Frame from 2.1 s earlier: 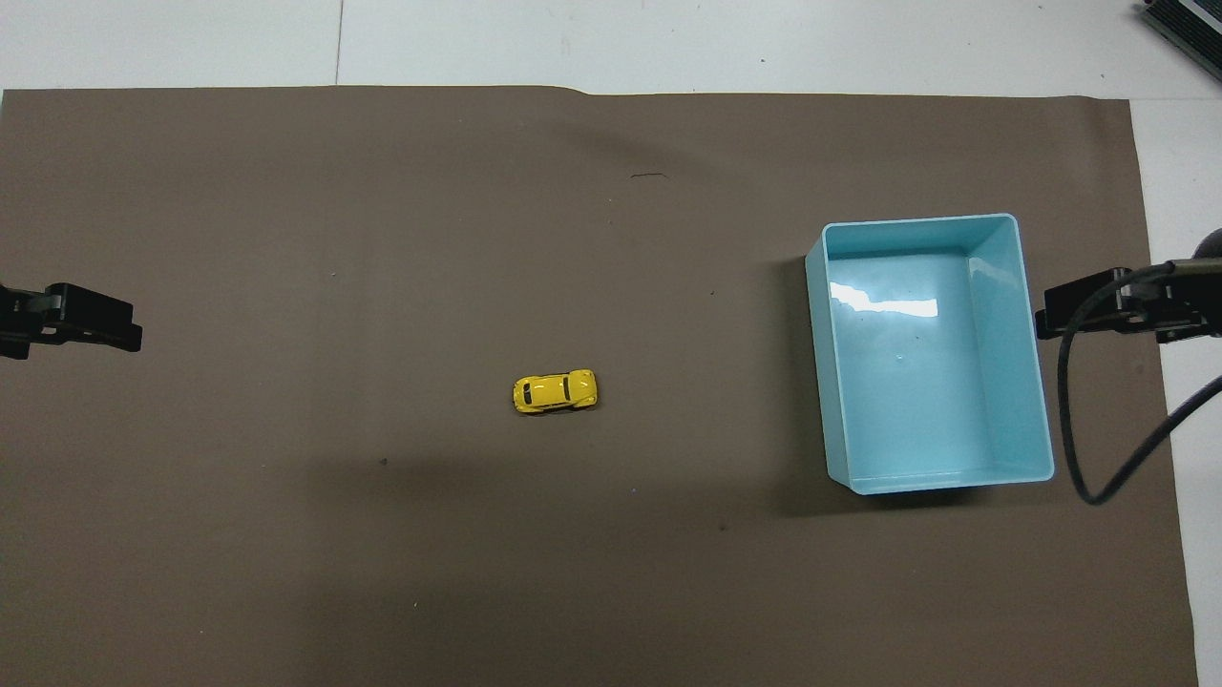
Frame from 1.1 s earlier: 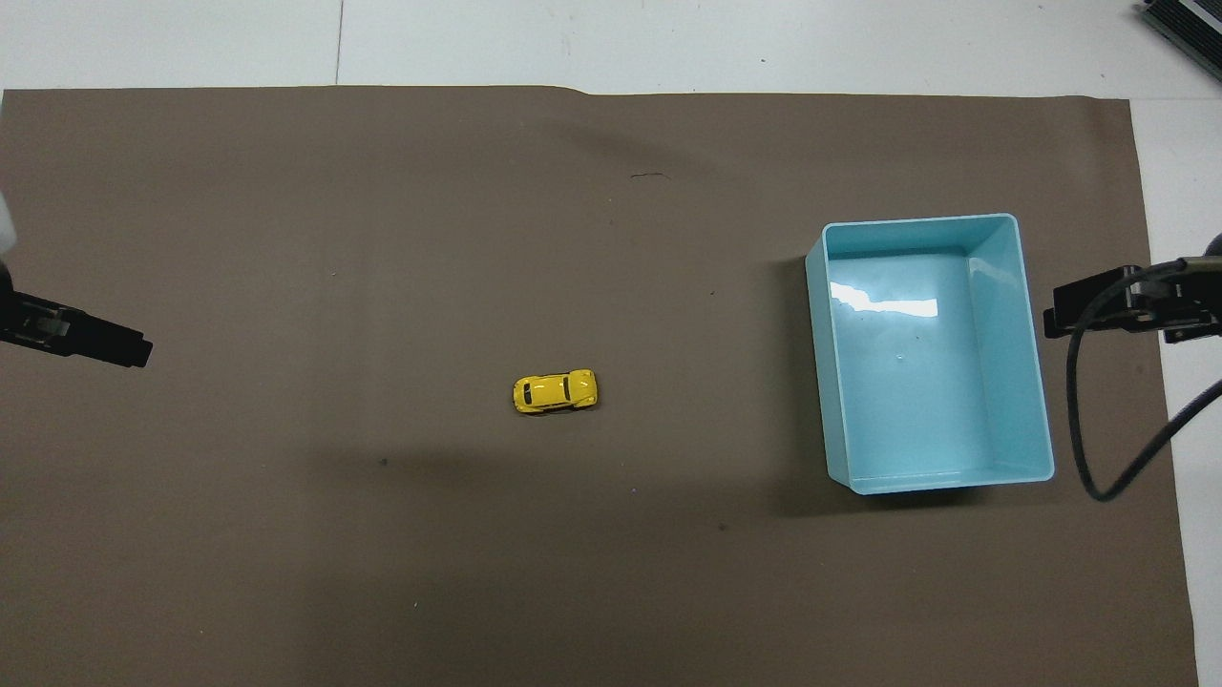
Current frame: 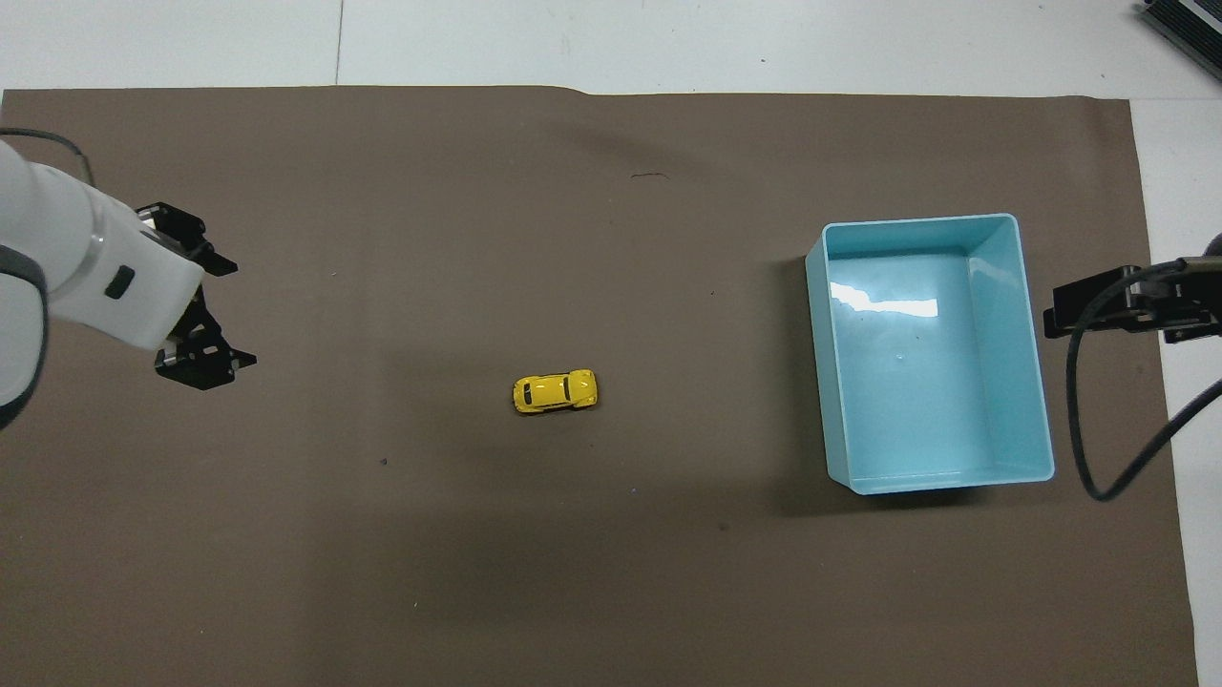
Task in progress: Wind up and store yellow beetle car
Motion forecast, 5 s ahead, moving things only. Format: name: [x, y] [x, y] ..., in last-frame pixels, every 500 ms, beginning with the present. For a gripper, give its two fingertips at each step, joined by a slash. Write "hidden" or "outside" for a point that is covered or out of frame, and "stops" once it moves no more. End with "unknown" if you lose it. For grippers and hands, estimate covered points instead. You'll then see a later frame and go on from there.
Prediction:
robot's left gripper: [242, 357]/[225, 272] [368, 365]/[358, 286] [496, 376]/[489, 305] [551, 407]/[530, 343] [568, 413]/[545, 351] [569, 419]/[548, 355] [566, 405]/[557, 374] [564, 405]/[556, 374] [543, 401]/[536, 369] [500, 397]/[495, 366] [449, 395]/[445, 363]

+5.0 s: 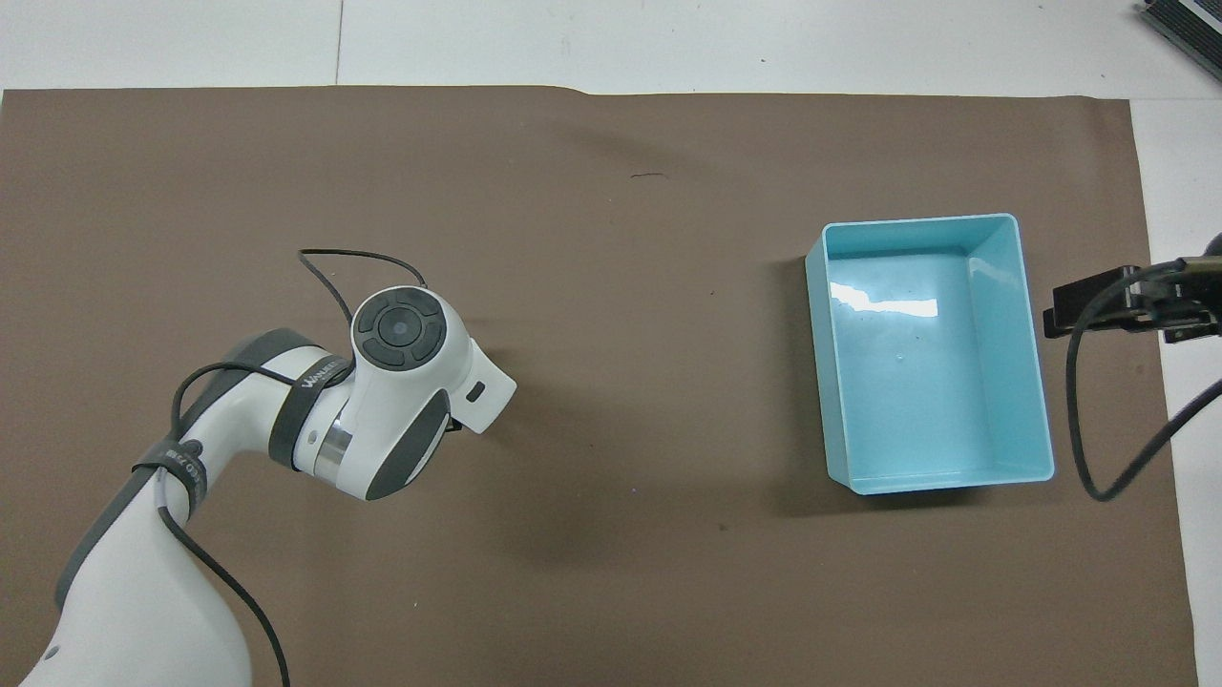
yellow beetle toy car: hidden hidden [426, 377] [704, 357] [771, 352] stops
robot's left gripper: [453, 395]/[448, 363] [388, 392]/[386, 360] [370, 384]/[365, 317] [313, 309]/[274, 236] [246, 247]/[154, 213] [200, 254]/[99, 251] [166, 285]/[63, 292] stops
robot's right gripper: [1167, 328]/[1054, 323] [1167, 328]/[1054, 323] [1165, 328]/[1053, 324] [1143, 330]/[1034, 328] [1063, 328]/[965, 362] [985, 348]/[921, 426] [878, 326]/[872, 416] [813, 329]/[822, 410] [802, 331]/[812, 406] [782, 322]/[789, 390] [776, 322]/[780, 374]

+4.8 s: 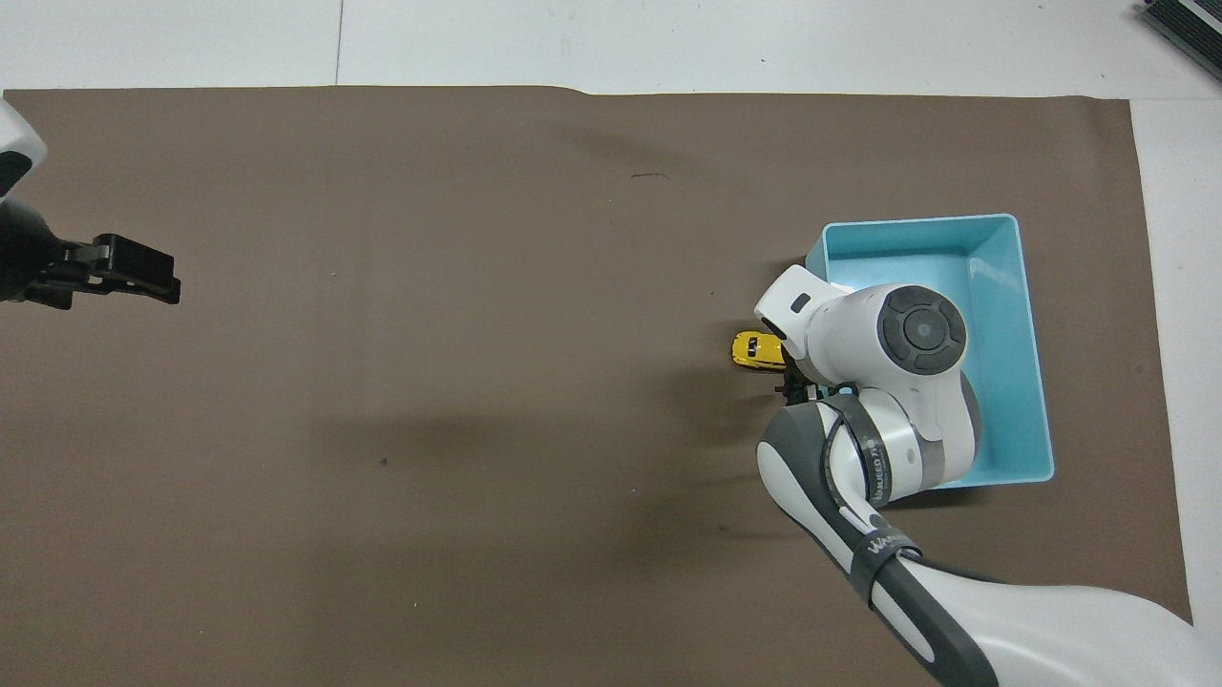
yellow beetle toy car: [773, 351] [761, 342] [752, 333] [764, 325] [826, 315] [881, 322] [899, 336] [897, 347] [888, 352] stops
robot's right gripper: [778, 317]/[784, 382] [775, 330]/[778, 361] [752, 310]/[753, 344] [768, 304]/[769, 339] [827, 293]/[829, 330] [891, 298]/[896, 333] [913, 316]/[918, 351] [903, 327]/[908, 360] [893, 331]/[899, 363] [906, 300]/[914, 369] [961, 252]/[949, 333]

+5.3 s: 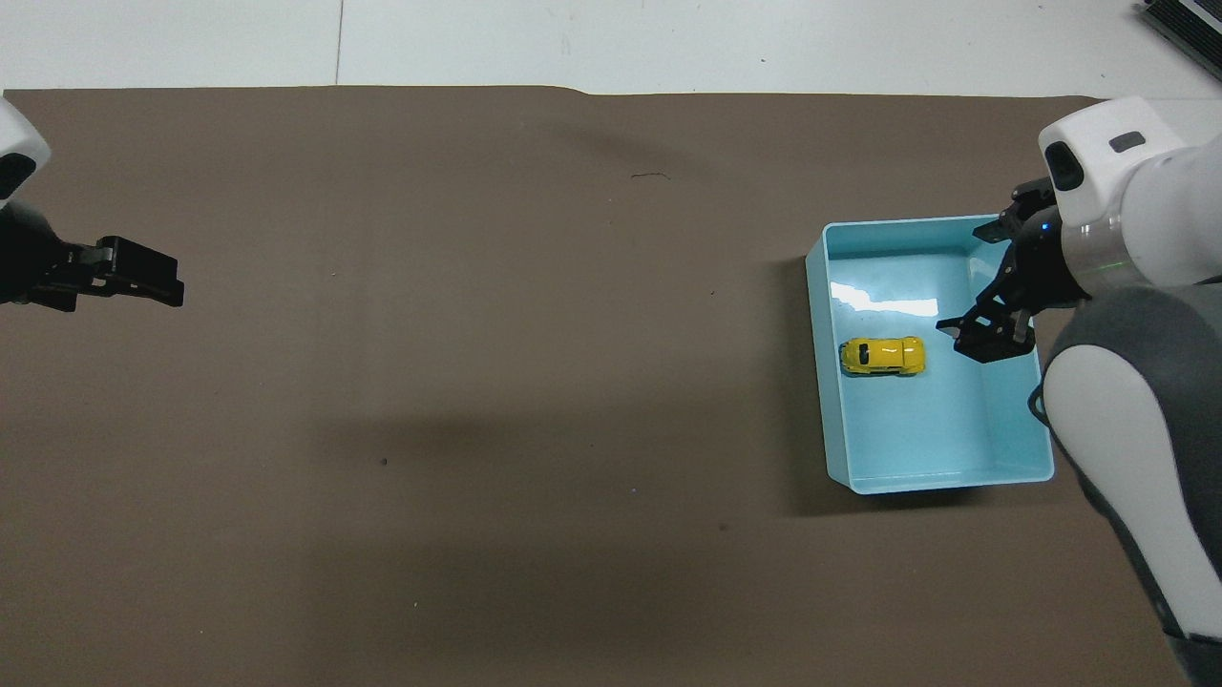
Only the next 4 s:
robot's right gripper: [981, 238]/[948, 324] [990, 244]/[946, 328] [1085, 259]/[1012, 324] [1135, 323]/[1030, 332] [1158, 348]/[1044, 348] [1167, 341]/[1051, 340] [1146, 336]/[1035, 334] stops

